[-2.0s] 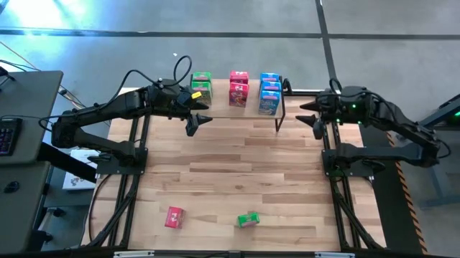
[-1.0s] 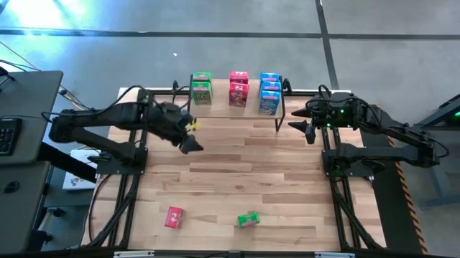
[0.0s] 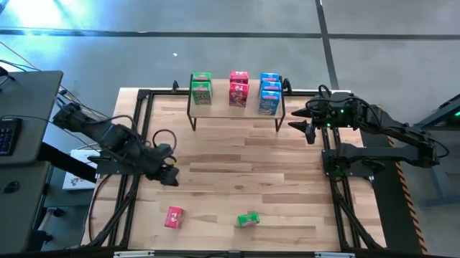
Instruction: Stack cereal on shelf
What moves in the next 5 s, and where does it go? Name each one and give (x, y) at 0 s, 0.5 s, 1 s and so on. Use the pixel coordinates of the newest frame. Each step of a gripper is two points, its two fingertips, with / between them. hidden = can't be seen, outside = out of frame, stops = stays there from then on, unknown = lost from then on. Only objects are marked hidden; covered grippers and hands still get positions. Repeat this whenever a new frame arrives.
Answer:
pink cereal box: (174, 217) (174, 217) (174, 217) (174, 217) (174, 217) (174, 217) hidden hidden hidden (182, 185) (190, 165)
robot's left gripper: (169, 181)/(177, 185) (166, 190)/(177, 192) (162, 202)/(175, 203) (164, 208)/(177, 209) (165, 211)/(180, 212) (164, 212)/(178, 214) (167, 211)/(178, 213) (167, 211)/(176, 213) (167, 199)/(174, 201) (179, 176)/(183, 181) (188, 155)/(190, 161)

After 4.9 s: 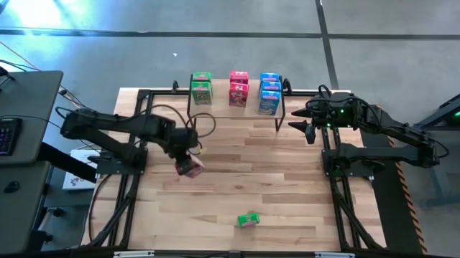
pink cereal box: (190, 168) (190, 153) (193, 149) (198, 147) (206, 145) (214, 145) (222, 146) (222, 147) stops
robot's left gripper: (186, 158)/(189, 164) (187, 145)/(188, 152) (191, 143)/(190, 150) (195, 141)/(194, 147) (206, 138)/(204, 145) (216, 139)/(214, 146) (221, 139)/(219, 146) (222, 142)/(220, 148) (223, 143)/(221, 150) stops

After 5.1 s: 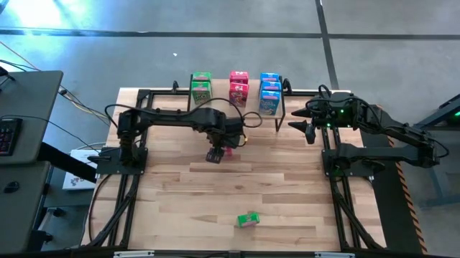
robot's left gripper: (224, 143)/(221, 153) (224, 134)/(221, 145) (230, 120)/(229, 132) (224, 115)/(227, 126) (209, 107)/(213, 117) (193, 100)/(197, 110) (190, 98)/(194, 108) (189, 99)/(193, 108) (188, 99)/(192, 109) (167, 96)/(170, 108) (155, 100)/(159, 112)
robot's right gripper: (288, 123)/(291, 114) (288, 123)/(291, 114) (288, 123)/(291, 114) (288, 123)/(291, 114) (288, 123)/(291, 114) (286, 120)/(289, 111) (274, 122)/(275, 112) (263, 124)/(264, 114) (251, 124)/(251, 114) (234, 132)/(234, 121) (225, 142)/(226, 131)

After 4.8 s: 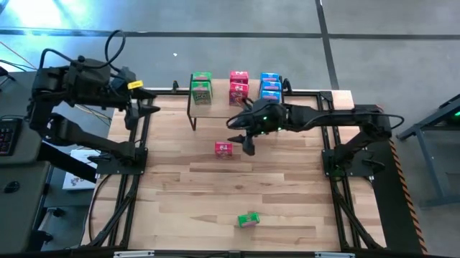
pink cereal box: (224, 150) (224, 150) (224, 150) (224, 150) (224, 150) (224, 150) (224, 150) (224, 150) (224, 150) (221, 138) (228, 113)
robot's right gripper: (228, 140)/(228, 129) (224, 146)/(225, 135) (224, 149)/(225, 138) (224, 151)/(225, 141) (225, 152)/(226, 142) (225, 150)/(226, 140) (225, 150)/(227, 140) (226, 153)/(228, 143) (226, 152)/(227, 144) (225, 140)/(225, 132) (232, 116)/(233, 107)

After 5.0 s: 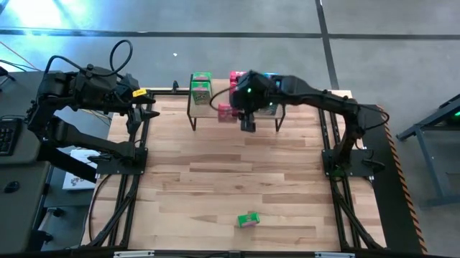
pink cereal box: (228, 113) (239, 104) stops
robot's right gripper: (232, 116)/(233, 107) (246, 102)/(246, 93) (247, 105)/(247, 97) (241, 108)/(241, 100) (240, 105)/(240, 97) (240, 107)/(240, 99) (241, 106)/(241, 98) (240, 106)/(240, 97) (240, 105)/(241, 94) (242, 103)/(243, 92) (244, 118)/(244, 106)

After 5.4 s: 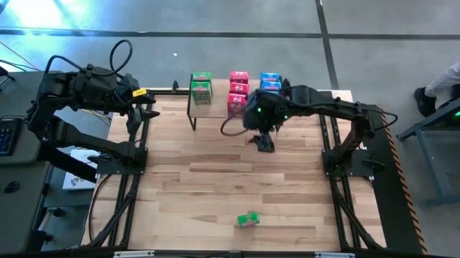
green cereal box: (249, 220) (249, 220) (249, 220) (249, 220) (249, 220) (248, 220) (246, 219) (236, 215) (224, 201) (213, 167) (213, 145)
robot's right gripper: (249, 141)/(248, 129) (252, 168)/(251, 154) (255, 199)/(255, 181) (252, 216)/(250, 198) (250, 226)/(249, 208) (252, 224)/(251, 207) (251, 222)/(251, 211) (244, 220)/(244, 212) (226, 206)/(227, 198) (213, 168)/(214, 161) (217, 146)/(218, 140)

